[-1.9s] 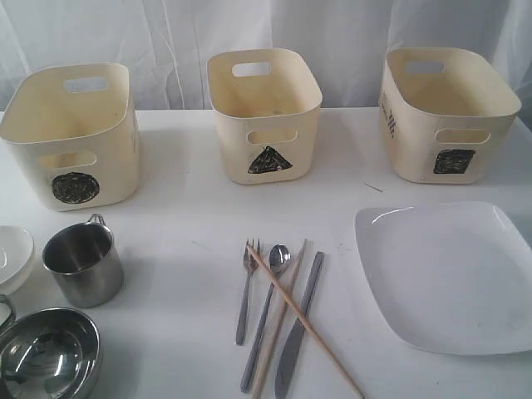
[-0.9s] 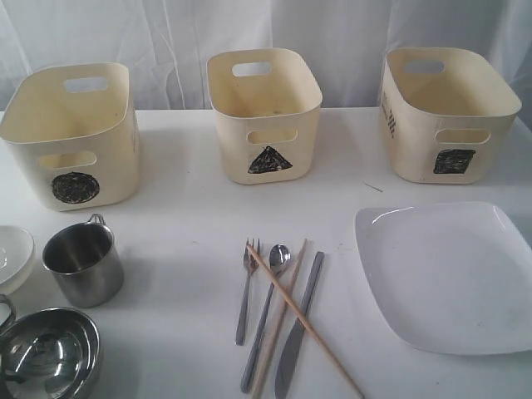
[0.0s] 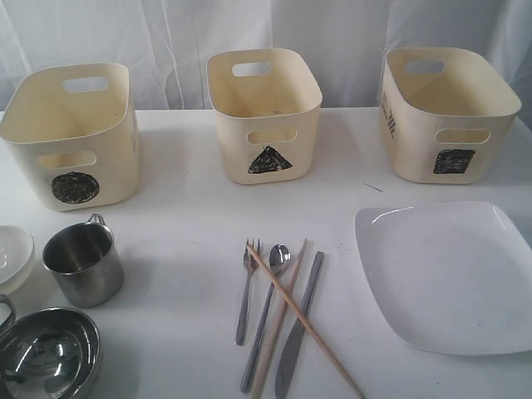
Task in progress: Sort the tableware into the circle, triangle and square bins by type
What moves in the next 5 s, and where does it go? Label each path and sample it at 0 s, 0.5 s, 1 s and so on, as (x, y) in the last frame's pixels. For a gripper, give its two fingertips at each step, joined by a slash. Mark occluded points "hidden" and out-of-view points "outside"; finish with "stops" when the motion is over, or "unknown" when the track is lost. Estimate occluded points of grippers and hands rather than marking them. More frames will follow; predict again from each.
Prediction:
small steel mug: (2, 314) hidden hidden (70, 84) (81, 121) (97, 119) stops
small white bowl: (8, 261) (8, 261) (8, 261) (8, 261) (8, 261) (8, 261) (7, 261) (5, 262) (3, 244) (5, 170) (28, 167)
robot's left gripper: outside outside outside (16, 31)/(23, 30) (14, 32)/(58, 30) outside outside outside outside outside outside

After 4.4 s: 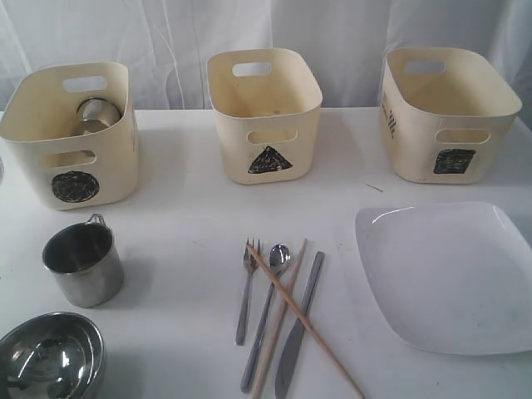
small white bowl: (0, 170) (23, 167) (47, 164) (70, 161) (70, 161) (70, 161) (70, 161) (70, 161) hidden hidden hidden
steel mug: (84, 263) (84, 263) (84, 263) (84, 263) (76, 259) (69, 256) hidden hidden (40, 116) (62, 145) (63, 148)
steel bowl: (50, 361) (50, 361) (50, 361) (50, 361) (50, 361) (50, 361) (50, 361) (50, 361) (50, 361) (52, 360) (60, 356)
robot's left gripper: outside outside outside outside (15, 174)/(49, 162) (20, 227)/(62, 210) (1, 112)/(9, 109) outside outside/(8, 19) outside/(11, 83) (17, 312)/(54, 318)

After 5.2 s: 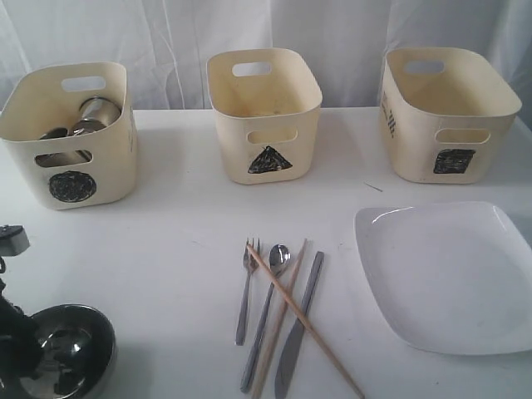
steel bowl: (63, 355) (55, 239) (47, 122) (46, 106) (53, 110) stops
robot's left gripper: (29, 314)/(44, 316) outside (8, 23)/(25, 24) outside outside outside outside outside outside stops

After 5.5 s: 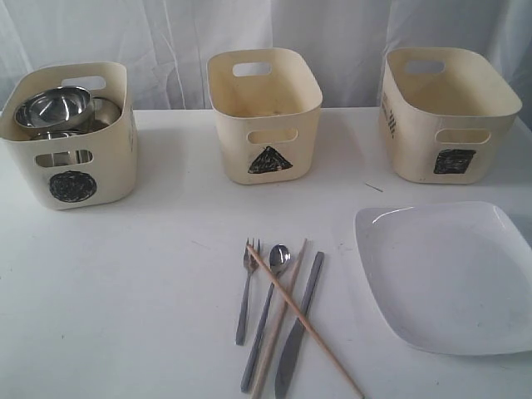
wooden chopstick: (305, 322) (305, 322) (305, 322) (305, 322) (305, 322) (303, 315) (293, 284) (339, 74) (346, 11) (305, 60) (283, 97)
robot's right gripper: outside outside (389, 201)/(389, 201) (278, 311)/(282, 307) (274, 316)/(293, 295) (277, 321)/(294, 307) (285, 308)/(289, 304) (305, 32)/(310, 30) outside (298, 23)/(304, 24) (276, 79)/(289, 79)

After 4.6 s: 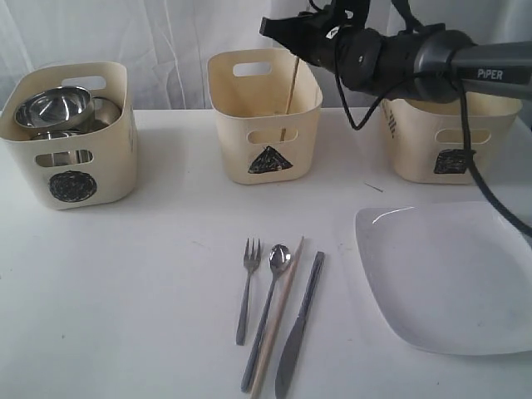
wooden chopstick: (295, 73) (280, 103) (265, 133) hidden hidden hidden hidden hidden hidden (262, 139) (262, 139)
steel fork: (247, 290) hidden hidden hidden (247, 290) (245, 290) (243, 290) (232, 285) (214, 244) (296, 130) (319, 25)
robot's right gripper: (291, 31)/(305, 35) (280, 81)/(284, 81) (254, 298)/(255, 298) (194, 286)/(198, 285) (206, 265)/(248, 259) (227, 273)/(263, 269) (233, 289)/(257, 287) (219, 288)/(223, 287) (201, 255)/(204, 255) (305, 122)/(307, 123) (315, 4)/(316, 5)

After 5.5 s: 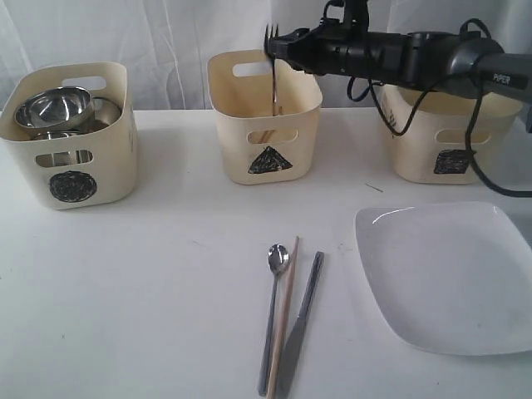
wooden chopstick: (262, 139) (262, 139) (262, 139) (262, 139) (262, 139) (262, 139) (262, 139) (262, 139) (258, 132) (256, 127) (256, 127)
steel fork: (274, 76) (278, 99) (283, 121) (286, 135) (286, 135) (286, 135) (286, 135) (286, 135) (280, 127) (277, 122) (277, 122)
long steel spoon: (272, 317) (272, 317) (272, 317) (271, 316) (269, 313) (268, 311) (273, 255) (289, 119) (291, 47) (276, 44) (258, 57)
wooden chopstick: (283, 319) (283, 319) (283, 319) (286, 320) (291, 320) (296, 321) stops
steel table knife: (299, 327) (299, 327) (299, 327) (305, 325) (318, 322) (332, 319) (340, 318) stops
cream bin with triangle mark: (264, 116) (264, 115) (264, 115) (263, 115) (263, 115) (263, 115) (263, 115) (263, 115) (259, 109) (255, 105) (255, 105)
robot's right gripper: (268, 46)/(278, 46) (311, 87)/(312, 87) (268, 264)/(269, 264) (261, 283)/(275, 280) (255, 296)/(282, 291) (262, 298)/(271, 296) (233, 255)/(236, 255) (282, 40)/(284, 42) (284, 50)/(286, 49) (265, 8)/(267, 8) (249, 38)/(251, 38)

